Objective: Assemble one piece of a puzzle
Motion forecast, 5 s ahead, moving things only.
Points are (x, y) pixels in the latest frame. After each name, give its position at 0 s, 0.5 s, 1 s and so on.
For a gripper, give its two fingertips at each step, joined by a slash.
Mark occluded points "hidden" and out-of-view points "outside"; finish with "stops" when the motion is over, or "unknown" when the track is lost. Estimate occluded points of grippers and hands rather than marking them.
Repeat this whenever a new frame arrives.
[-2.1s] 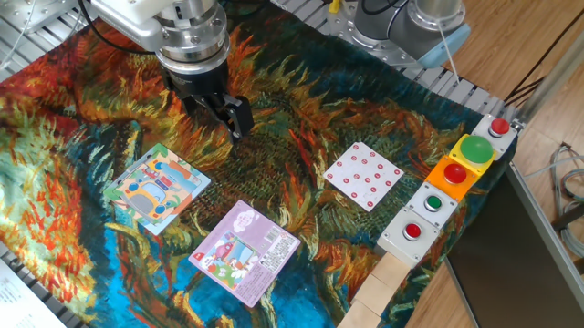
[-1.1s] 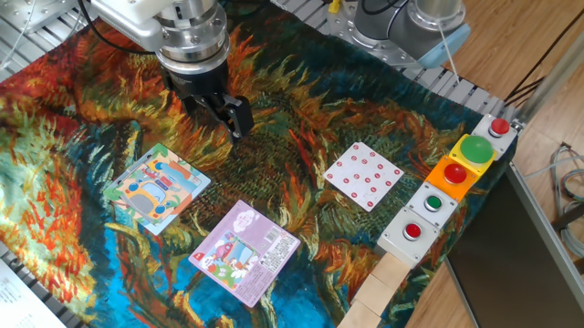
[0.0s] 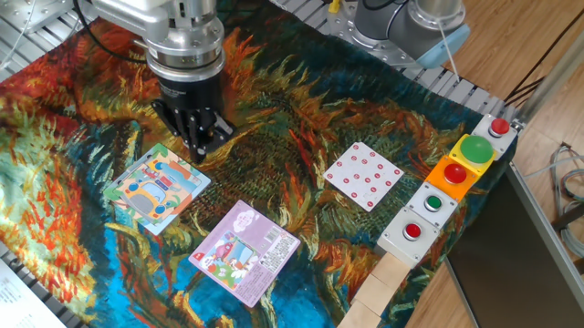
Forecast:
gripper: (199, 158)/(198, 158) (201, 156)/(201, 156) (202, 149)/(202, 149) (212, 149)/(206, 148) (214, 159)/(197, 160) (217, 162)/(187, 167) (224, 183)/(208, 189) (226, 189)/(201, 198) (223, 182)/(194, 196) (229, 175)/(202, 187) (234, 167)/(208, 179)

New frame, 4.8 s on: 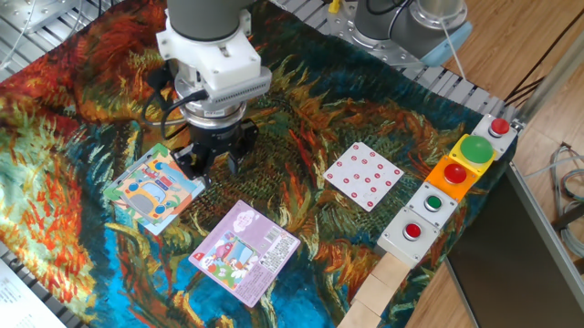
gripper: (233, 170)/(206, 182) (235, 165)/(209, 177) (234, 164)/(208, 176) (236, 165)/(210, 178) (240, 185)/(213, 200) (249, 187)/(224, 206) (253, 184)/(229, 205) (249, 185)/(226, 205) (243, 196)/(221, 217) (238, 205)/(216, 225) (236, 223)/(213, 245)

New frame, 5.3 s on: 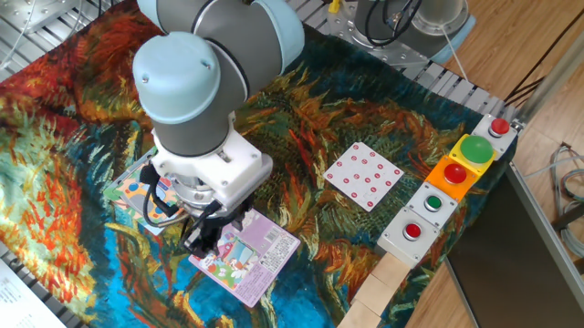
gripper: (237, 228)/(215, 250) (241, 229)/(219, 251) (239, 232)/(217, 254) (241, 231)/(221, 254) (240, 238)/(219, 262) (242, 241)/(221, 265) (245, 239)/(224, 263) stops

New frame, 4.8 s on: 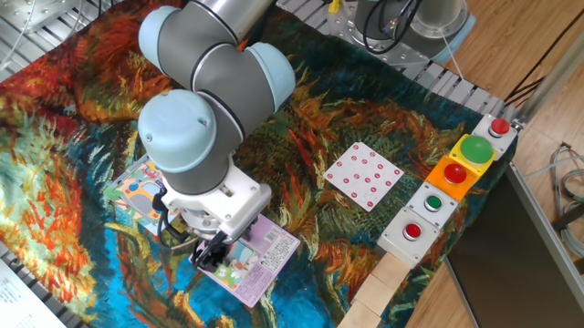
small illustrated puzzle piece: (238, 252) (238, 252) (237, 252) (235, 250) (230, 247) (228, 247) (225, 247) (218, 237) (204, 220) (198, 216) (181, 199)
gripper: (246, 238)/(226, 262) (246, 240)/(228, 262) (243, 244)/(230, 259) (233, 248)/(231, 251) (228, 246)/(228, 246) (227, 245)/(226, 246) (222, 248)/(222, 248) (215, 235)/(215, 235) (202, 218)/(202, 218) (195, 213)/(194, 213) (178, 197)/(178, 197)

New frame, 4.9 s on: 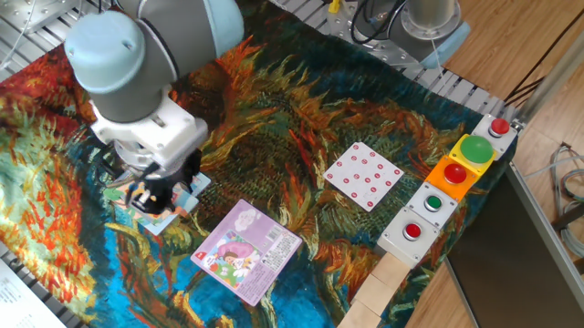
small illustrated puzzle piece: (183, 201) (174, 190) (168, 183) (160, 173) (153, 166) (152, 165) (152, 164) (149, 164) (147, 166) (151, 169) (143, 170)
gripper: (180, 199)/(180, 200) (176, 195)/(176, 196) (165, 182)/(165, 182) (164, 178)/(163, 179) (152, 166)/(151, 166) (150, 165)/(149, 165) (151, 165)/(150, 165) (147, 163)/(146, 164) (143, 166)/(143, 166) (148, 169)/(147, 169) (143, 170)/(143, 171)

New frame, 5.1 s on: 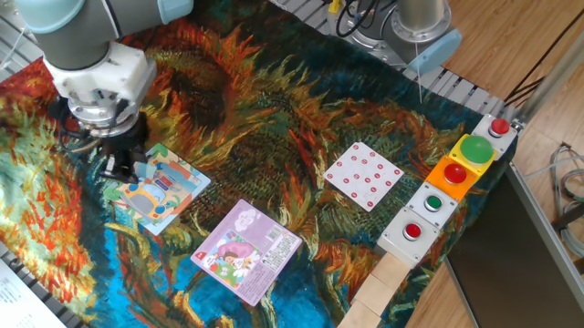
gripper: (140, 172)/(139, 173) (139, 176)/(139, 177) (140, 178)/(140, 179) (137, 178)/(137, 178) (123, 176)/(123, 176) (128, 176)/(128, 176) (137, 174)/(137, 175) (143, 170)/(143, 171) stops

